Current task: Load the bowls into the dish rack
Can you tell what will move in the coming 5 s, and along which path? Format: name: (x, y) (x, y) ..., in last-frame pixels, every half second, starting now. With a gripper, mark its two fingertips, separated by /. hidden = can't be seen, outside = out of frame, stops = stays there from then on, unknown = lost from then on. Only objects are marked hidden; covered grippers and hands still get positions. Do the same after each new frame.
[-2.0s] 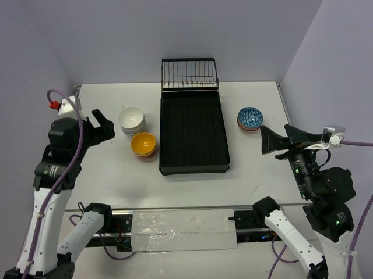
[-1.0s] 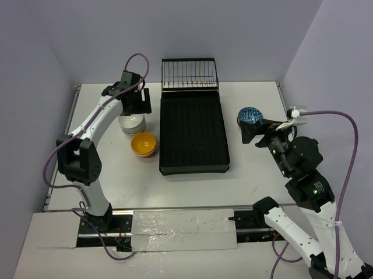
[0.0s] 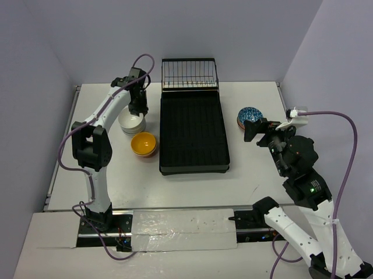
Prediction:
white bowl: (131, 119) (131, 118) (139, 109) (160, 90) (206, 98) (221, 109) (221, 114) (219, 120) (218, 121) stops
robot's left gripper: (140, 115)/(145, 115) (143, 119)/(145, 118) (144, 113)/(145, 113) (154, 85)/(154, 85) (214, 97)/(214, 97) (223, 106)/(223, 106) (221, 111)/(221, 111) (219, 117)/(219, 117) (217, 118)/(217, 118) (216, 119)/(216, 119) (215, 120)/(215, 120)
robot's right gripper: (246, 120)/(269, 121) (247, 121)/(270, 122) (246, 121)/(270, 122) (246, 122)/(269, 122) (252, 122)/(276, 120) (255, 128)/(279, 126) (255, 130)/(280, 126) (254, 131)/(279, 127) stops

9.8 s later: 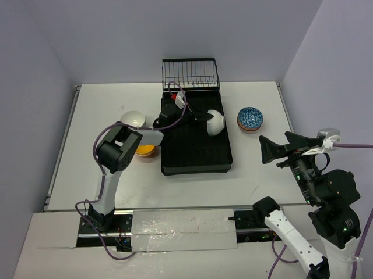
white bowl: (133, 123) (133, 123) (133, 123) (133, 123) (133, 123) hidden (133, 123) (133, 123) (133, 123) (131, 122) (131, 115)
robot's left gripper: (212, 117)/(213, 116) (209, 120)/(212, 116) (211, 119)/(213, 117) (211, 124)/(214, 121) (205, 127)/(214, 118) (189, 110)/(205, 104) (131, 113)/(151, 110) (135, 120)/(149, 120) (138, 123)/(146, 123) (144, 123)/(144, 123) (144, 116)/(144, 116)
robot's right gripper: (261, 136)/(285, 131) (261, 136)/(285, 132) (261, 136)/(285, 132) (261, 137)/(285, 132) (260, 137)/(284, 132) (260, 137)/(284, 132) (245, 141)/(266, 134) (239, 143)/(260, 135) (238, 142)/(259, 134) (236, 141)/(258, 133) (235, 139)/(256, 131)

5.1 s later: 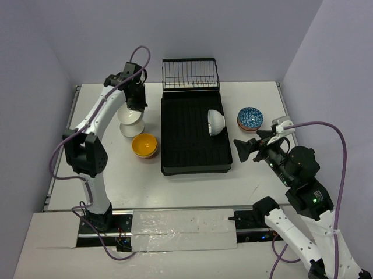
white bowl: (131, 114) (156, 97) (194, 115) (200, 119) (203, 123) (204, 124) (205, 124) (205, 124) (205, 124) (203, 123) (201, 123)
robot's left gripper: (143, 111)/(143, 110) (162, 94)/(162, 94) (195, 115)/(195, 115) (201, 119)/(201, 119) (202, 122)/(202, 122) (203, 121)/(203, 121) (202, 121)/(202, 121) (202, 122)/(202, 122) (202, 121)/(202, 121) (201, 120)/(201, 120) (199, 125)/(201, 122)

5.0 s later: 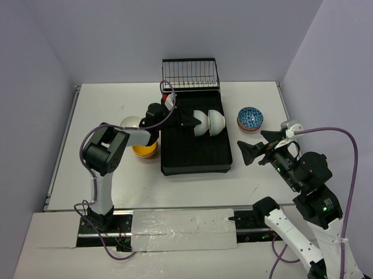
white bowl: (132, 127) (132, 127) (132, 127) (132, 127) (131, 127) (130, 127) (142, 100) (177, 114) (184, 121) stops
robot's left gripper: (199, 125)/(201, 122) (187, 113)/(198, 109) (136, 117)/(154, 113) (132, 128)/(147, 125) (141, 126)/(147, 125) (143, 123)/(143, 123) (152, 91)/(152, 91) (183, 113)/(183, 113) (187, 118)/(187, 118) stops
robot's right gripper: (238, 141)/(260, 131) (238, 142)/(259, 131) (236, 143)/(256, 131) (230, 141)/(250, 130) (231, 140)/(251, 129) (229, 138)/(250, 127) (228, 137)/(249, 126) stops

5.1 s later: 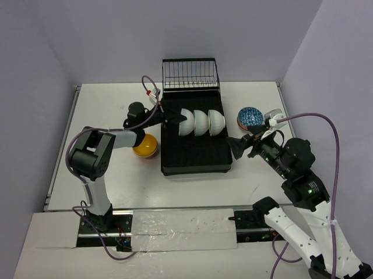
robot's left gripper: (187, 118)/(187, 118) (190, 121)/(190, 121) (190, 121)/(190, 121) (189, 120)/(189, 120) (188, 120)/(188, 119) (185, 120)/(185, 119) (177, 121)/(185, 115) (156, 110)/(172, 105) (131, 130)/(150, 127) (131, 141)/(149, 139) (131, 146)/(145, 143)
robot's right gripper: (227, 137)/(247, 126) (227, 137)/(247, 126) (227, 137)/(246, 126) (226, 137)/(245, 127) (224, 137)/(244, 127) (223, 136)/(242, 126) (224, 137)/(243, 126) (227, 136)/(247, 126) (231, 128)/(252, 128) stops

